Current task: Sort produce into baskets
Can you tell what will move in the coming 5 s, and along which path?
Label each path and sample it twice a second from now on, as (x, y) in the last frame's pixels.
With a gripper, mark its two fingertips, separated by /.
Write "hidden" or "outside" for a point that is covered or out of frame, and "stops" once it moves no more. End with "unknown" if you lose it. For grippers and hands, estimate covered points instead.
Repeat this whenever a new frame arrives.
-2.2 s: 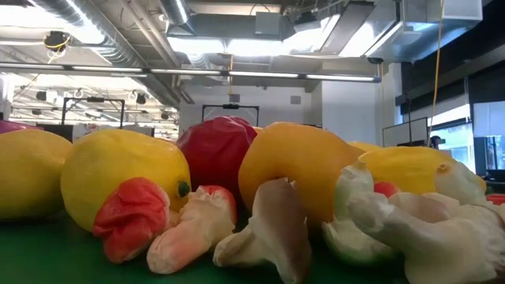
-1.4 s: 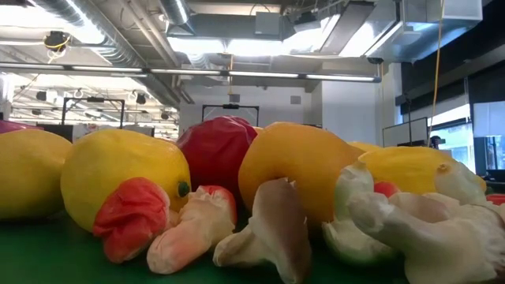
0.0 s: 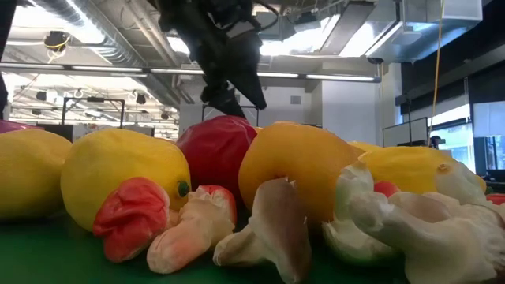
small red strawberry: hidden hidden hidden hidden hidden (237, 126) (157, 56) hidden hidden hidden hidden
dark red pomegranate: (219, 159) (219, 159) (219, 159) (203, 154) (204, 156) stops
lemon with green stem: (125, 183) (125, 183) (125, 183) (93, 185) stops
wrinkled red-capped mushroom: (133, 219) (133, 219) (133, 219) (110, 227) stops
robot's left gripper: (246, 126)/(264, 112) (252, 148)/(271, 134) (258, 163)/(279, 152) (254, 190)/(276, 184) (269, 181)/(286, 174) (276, 158)/(291, 150) (175, 91)/(166, 71) outside outside outside (28, 62)/outside

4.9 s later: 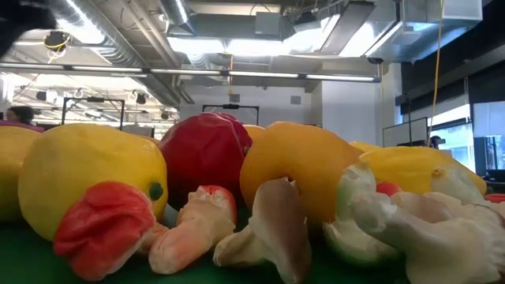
dark red pomegranate: (206, 159) (206, 159) (206, 159) (206, 159) (206, 159) (206, 159) (216, 157) (234, 156) (252, 154) (254, 157) (196, 50)
large orange: (300, 177) (300, 177) (300, 177) (300, 177) (300, 177) (300, 177) (307, 177) (320, 178) (332, 179) stops
robot's left gripper: outside (181, 29)/outside (226, 29)/outside (231, 87)/(198, 27) (225, 106)/(181, 41) (219, 111)/(174, 51) (220, 117)/(174, 70) (222, 178)/(172, 166) (259, 176)/(235, 162) (258, 176)/(244, 164) (198, 77)/(171, 36)

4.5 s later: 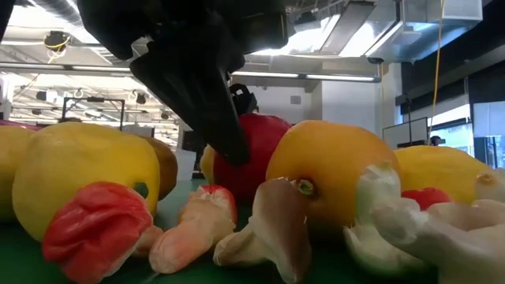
dark red pomegranate: (254, 157) (196, 50) (74, 29) (0, 19) hidden hidden hidden hidden hidden hidden hidden
robot's left gripper: (258, 176)/(244, 164) (198, 77)/(171, 36) (23, 34)/outside outside outside outside outside outside outside (118, 77)/(130, 46) (216, 63)/(222, 26)

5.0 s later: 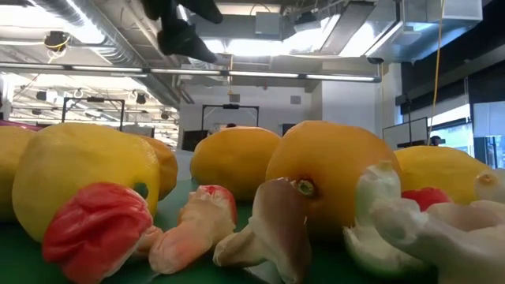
robot's left gripper: (216, 63)/(222, 26) (196, 83)/(192, 53) (174, 69)/(162, 22) (166, 56)/(154, 5) (165, 69)/(168, 27) (197, 48)/outside (257, 28)/outside (254, 98)/(242, 69) (257, 114)/(238, 92) (252, 159)/(230, 153) (253, 189)/(234, 194)
robot's right gripper: outside outside/(412, 11) (488, 34)/(466, 67) outside outside outside outside outside outside/(451, 11) outside outside

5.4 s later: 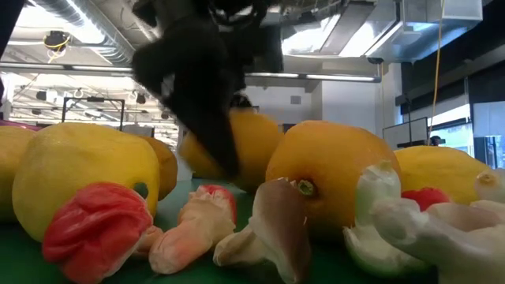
yellow-orange mango: (233, 150) (289, 103) (346, 55) (402, 8) (454, 15) (503, 22) hidden hidden hidden hidden hidden
robot's left gripper: (251, 172)/(238, 169) (340, 54)/(351, 14) (372, 26)/outside (420, 31)/outside outside outside outside outside outside outside (330, 30)/(340, 4)

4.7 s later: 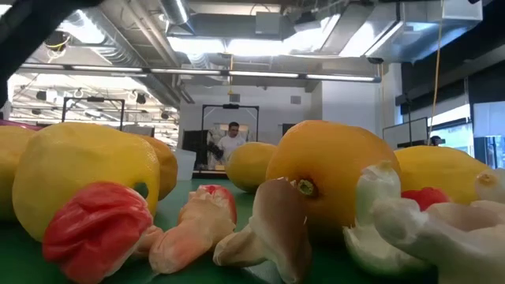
oval yellow fruit: (256, 167) (256, 167) (256, 167) (263, 167) (284, 166) (301, 141) (339, 62) (374, 12) (399, 11) (431, 28) (458, 6)
robot's left gripper: outside (280, 69)/(277, 53) (265, 130)/(253, 130) (260, 167)/(248, 167) (297, 176)/(297, 177) (292, 156)/(289, 157) (327, 78)/(336, 59) outside (387, 35)/(409, 3) (423, 62)/(456, 34) (452, 13)/outside
robot's right gripper: outside outside outside outside/(436, 0) outside/(438, 1) outside/(439, 0) outside/(432, 2) outside/(427, 1) outside outside outside

